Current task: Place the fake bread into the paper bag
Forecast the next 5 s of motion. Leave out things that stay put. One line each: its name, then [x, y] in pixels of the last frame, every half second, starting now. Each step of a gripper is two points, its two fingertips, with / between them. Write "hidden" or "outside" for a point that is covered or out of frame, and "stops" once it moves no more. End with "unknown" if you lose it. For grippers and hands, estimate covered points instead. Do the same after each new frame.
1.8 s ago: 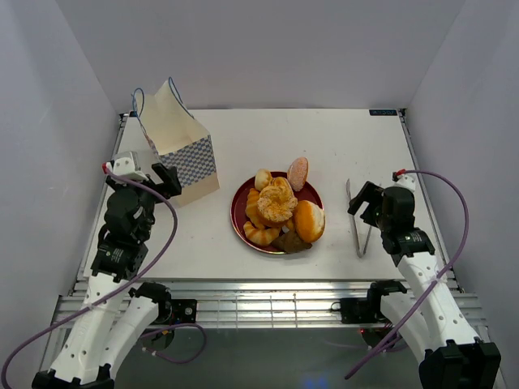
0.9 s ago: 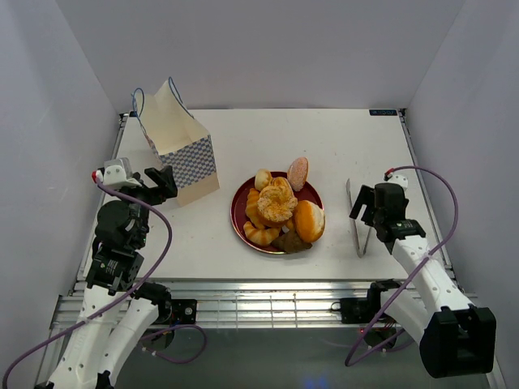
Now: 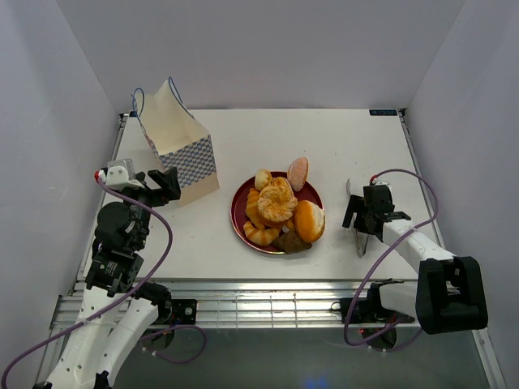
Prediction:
metal tongs: [360, 217] [358, 216] [357, 216] [357, 211] [357, 205] [346, 200] [331, 202] [323, 207] [317, 214] [315, 213] [314, 205]
robot's right gripper: [349, 223]/[373, 229] [347, 217]/[370, 223] [349, 218]/[366, 223] [349, 208]/[366, 211] [350, 206]/[368, 209] [336, 203]/[351, 202] [316, 212]/[330, 207] [313, 214]/[328, 208] [312, 221]/[325, 215] [311, 218]/[317, 215] [309, 207]/[315, 205]

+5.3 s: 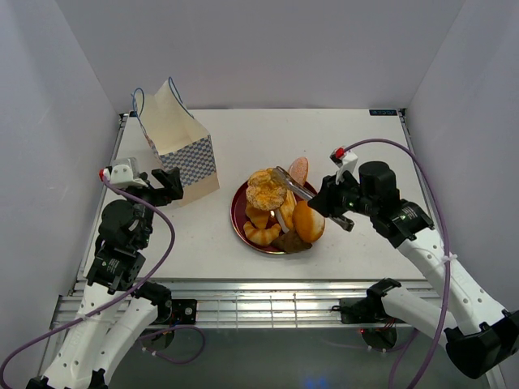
metal tongs: [313, 199] [302, 167] [263, 130] [232, 114] [220, 115] [218, 117] [219, 118] [218, 119] [218, 120] [238, 134] [295, 183]
checkered paper bag: [176, 145] [176, 145] [176, 145] [176, 145] [176, 145] [176, 145] [176, 145] [172, 147] [166, 149] [161, 149] [161, 149]
large round seeded bread: [266, 190] [250, 159] [206, 125] [174, 114] [166, 117] [166, 119] [169, 120] [171, 139] [171, 161] [164, 164] [164, 164]
robot's left gripper: [146, 172]/[176, 168] [124, 179]/[154, 167] [100, 194]/[125, 174] [104, 191]/[132, 172] [106, 190]/[134, 171] [108, 188]/[136, 171] [109, 188]/[137, 170] [110, 187]/[138, 170] [112, 188]/[140, 171] [112, 187]/[140, 171] [118, 185]/[147, 171]
robot's right gripper: [308, 202]/[313, 200] [299, 173]/[303, 170] [264, 130]/[267, 126] [230, 121]/[233, 118] [220, 122]/[223, 119] [218, 124]/[221, 122] [220, 125]/[223, 123] [217, 128]/[223, 124] [217, 128]/[222, 124] [236, 138]/[242, 133] [293, 192]/[303, 188]

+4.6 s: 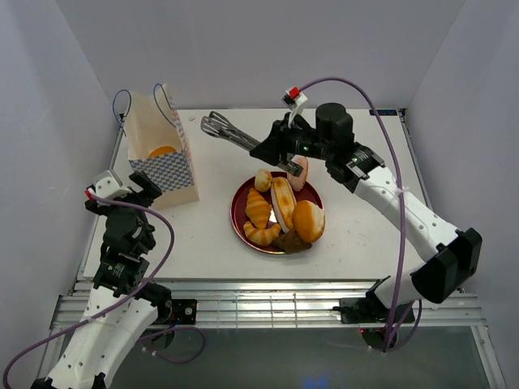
metal tongs: [251, 143] [309, 195] [336, 219] [340, 238] [337, 237] [334, 237] [333, 237] [332, 233] [331, 219] [298, 179] [246, 144]
orange oval bread loaf: [309, 221] [309, 221] [309, 221] [309, 221] [309, 221] [309, 221] [308, 221] [307, 220] [302, 207] [256, 168] [193, 139]
robot's left gripper: [112, 187]/[141, 171] [120, 185]/[149, 171] [124, 184]/[153, 171] [127, 183]/[156, 171] [128, 183]/[157, 172] [129, 183]/[158, 172] [130, 183]/[159, 172] [130, 183]/[159, 172] [130, 183]/[158, 172] [106, 192]/[134, 175] [96, 198]/[120, 178]
robot's right gripper: [250, 151]/[257, 146] [307, 199]/[317, 196] [329, 225]/[342, 223] [333, 241]/[346, 240] [331, 242]/[344, 241] [327, 240]/[341, 238] [328, 240]/[338, 239] [328, 239]/[336, 238] [328, 220]/[335, 219] [298, 185]/[303, 182] [245, 145]/[248, 142]

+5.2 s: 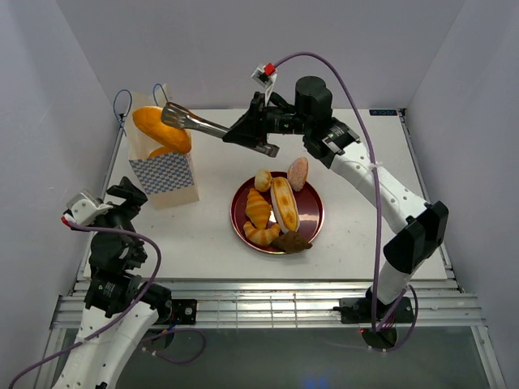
metal tongs: [220, 130] [198, 125] [196, 128] [200, 124] [217, 125] [266, 144] [320, 178] [328, 187] [323, 189] [319, 190] [302, 171]
orange oval bread loaf: [162, 130] [143, 127] [151, 142] [161, 156] hidden hidden hidden hidden hidden hidden hidden
pink sugared bread: [298, 173] [298, 173] [298, 173] [298, 173] [298, 173] [298, 173] [298, 173] [298, 173] [298, 173] [298, 171] [277, 150]
robot's left gripper: [98, 197]/[123, 177] [100, 196]/[126, 176] [103, 194]/[129, 175] [105, 192]/[132, 174] [111, 189]/[138, 173] [114, 188]/[142, 172] [122, 186]/[150, 172] [128, 184]/[157, 172] [129, 183]/[158, 172] [129, 184]/[158, 172] [122, 186]/[151, 173]
robot's right gripper: [222, 137]/[224, 133] [200, 129]/[201, 126] [201, 133]/[203, 131] [201, 131]/[204, 127] [223, 124]/[226, 120] [266, 157]/[272, 154] [325, 182]/[337, 183] [322, 190]/[336, 193] [317, 191]/[330, 193] [316, 190]/[323, 192] [317, 166]/[324, 167]

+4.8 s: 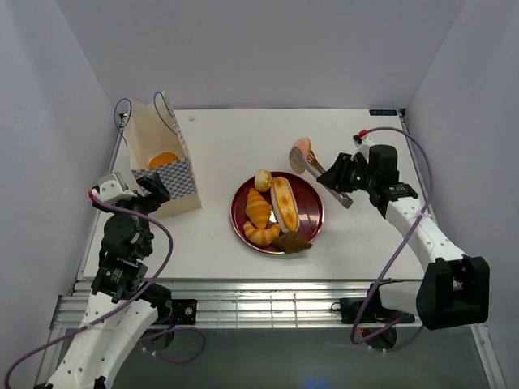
metal tongs: [321, 177] [263, 159] [209, 143] [214, 143] [219, 143] [230, 146] [292, 201] [321, 240] [330, 254] [335, 259] [335, 263]
pink sugared bread: [300, 156] [231, 138] [164, 125] hidden hidden hidden hidden hidden hidden hidden hidden
robot's left gripper: [126, 184]/[155, 172] [102, 196]/[128, 176] [104, 195]/[130, 175] [106, 194]/[132, 175] [109, 193]/[135, 174] [111, 192]/[138, 174] [117, 189]/[145, 173] [121, 187]/[149, 172] [124, 186]/[152, 172] stops
robot's right gripper: [319, 178]/[326, 179] [271, 147]/[278, 143] [211, 148]/[216, 143] [196, 146]/[203, 140] [195, 147]/[203, 140] [235, 158]/[244, 148] [299, 216]/[312, 207] [318, 252]/[332, 246] [327, 263]/[342, 257] [329, 263]/[344, 257] [329, 270]/[340, 265]

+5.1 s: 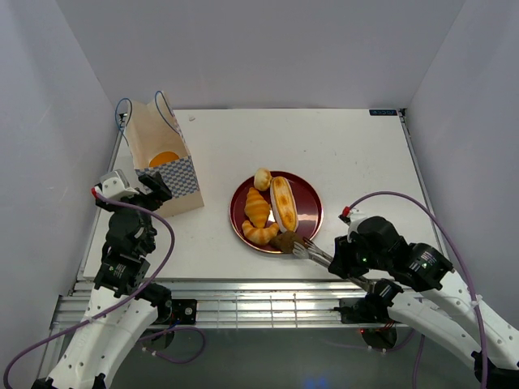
metal tongs: [335, 264] [336, 255] [303, 215] [270, 175] [237, 146] [219, 149] [221, 146] [250, 154] [296, 195] [306, 209] [300, 211]
dark brown croissant: [289, 242] [289, 230] [248, 189] [207, 147] [170, 121] [160, 132] hidden hidden hidden hidden hidden
robot's left gripper: [128, 185]/[156, 172] [128, 186]/[156, 173] [127, 186]/[155, 173] [117, 191]/[144, 174] [108, 196]/[133, 176] [112, 194]/[138, 175] [115, 193]/[141, 175] [119, 192]/[145, 175] [122, 190]/[148, 174] [124, 189]/[150, 174] [126, 189]/[153, 174]
robot's right gripper: [329, 269]/[336, 266] [331, 259]/[339, 256] [329, 247]/[335, 243] [278, 190]/[284, 186] [232, 152]/[238, 147] [219, 156]/[226, 151] [216, 153]/[225, 147] [256, 166]/[265, 157] [294, 199]/[308, 193] [300, 213]/[316, 210] [291, 216]/[308, 212]

